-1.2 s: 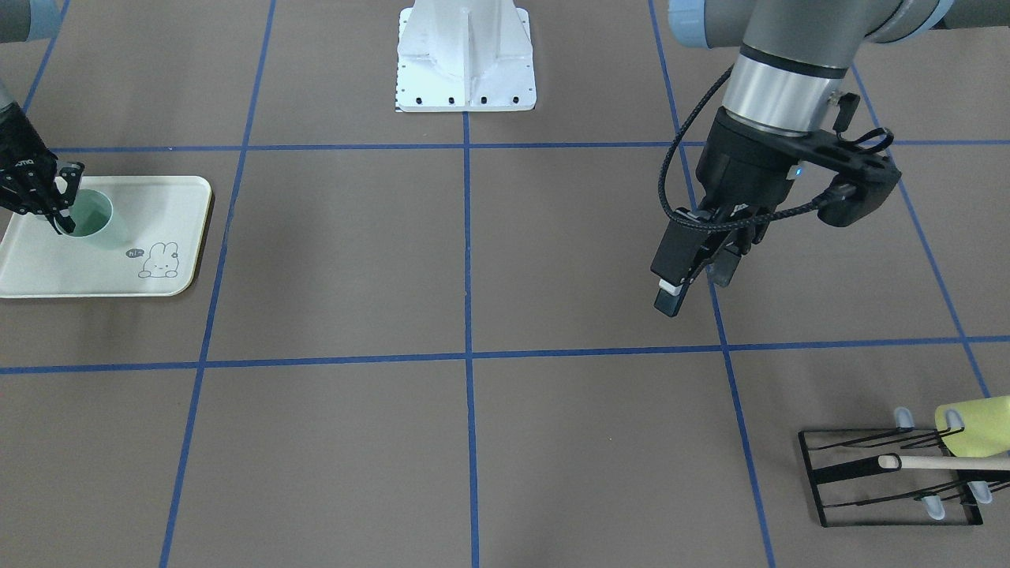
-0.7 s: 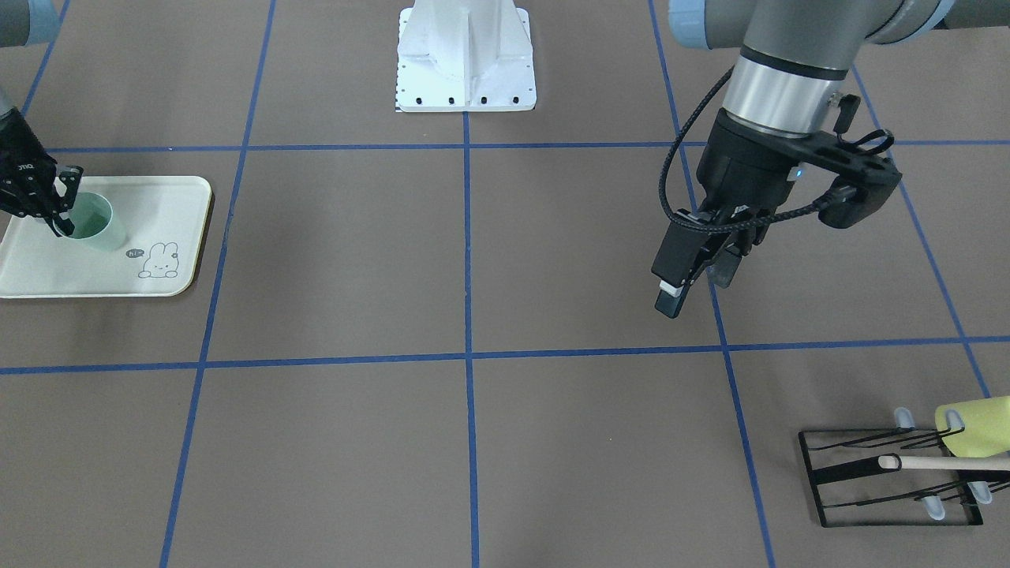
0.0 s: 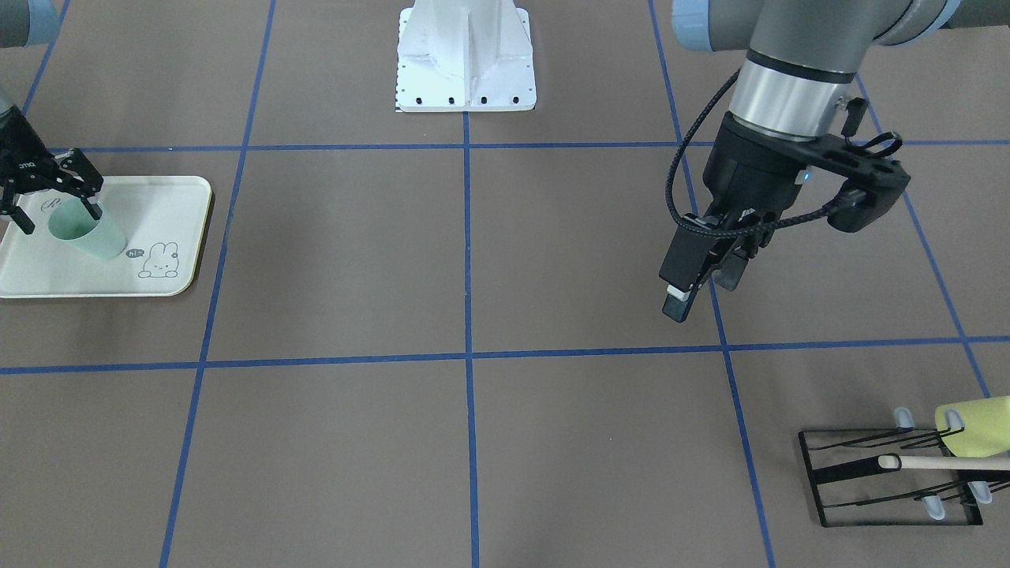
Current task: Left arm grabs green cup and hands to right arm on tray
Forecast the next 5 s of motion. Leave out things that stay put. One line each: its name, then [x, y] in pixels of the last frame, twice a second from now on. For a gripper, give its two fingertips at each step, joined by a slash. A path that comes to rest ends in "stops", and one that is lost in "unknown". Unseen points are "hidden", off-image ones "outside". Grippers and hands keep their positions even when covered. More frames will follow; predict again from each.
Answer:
robot's left gripper: [722, 290]/[674, 318] [744, 287]/[699, 318] [827, 287]/[773, 318] [977, 299]/[899, 319] outside/[1004, 265] outside outside outside outside stops
robot's right gripper: [98, 222]/[41, 235] [67, 204]/[7, 222] [4, 218]/outside outside outside outside outside outside outside outside outside

